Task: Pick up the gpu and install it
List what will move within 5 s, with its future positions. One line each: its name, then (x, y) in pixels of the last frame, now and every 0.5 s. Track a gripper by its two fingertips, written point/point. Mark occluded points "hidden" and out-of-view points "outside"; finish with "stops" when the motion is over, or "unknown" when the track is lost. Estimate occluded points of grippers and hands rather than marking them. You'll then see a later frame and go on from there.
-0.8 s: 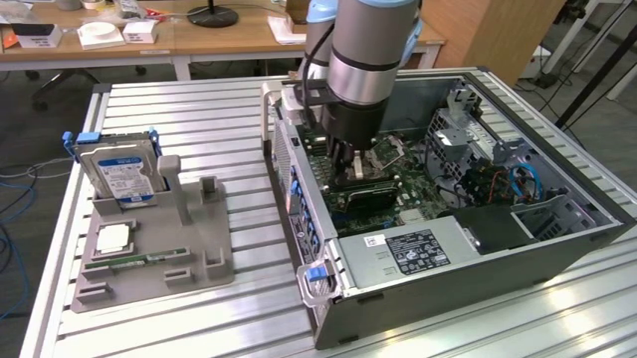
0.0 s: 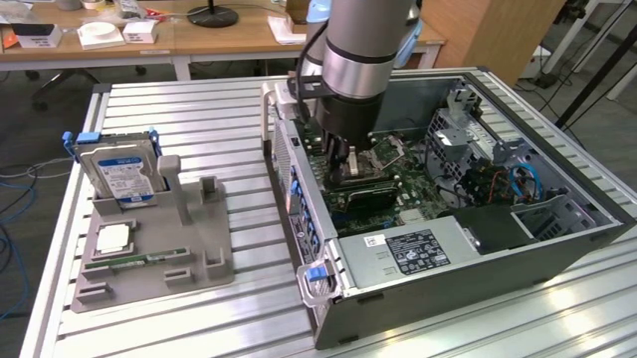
robot gripper: (329, 188)/(334, 188) (326, 189)/(331, 189) (323, 189)/(328, 189) (320, 188)/(325, 188) stops

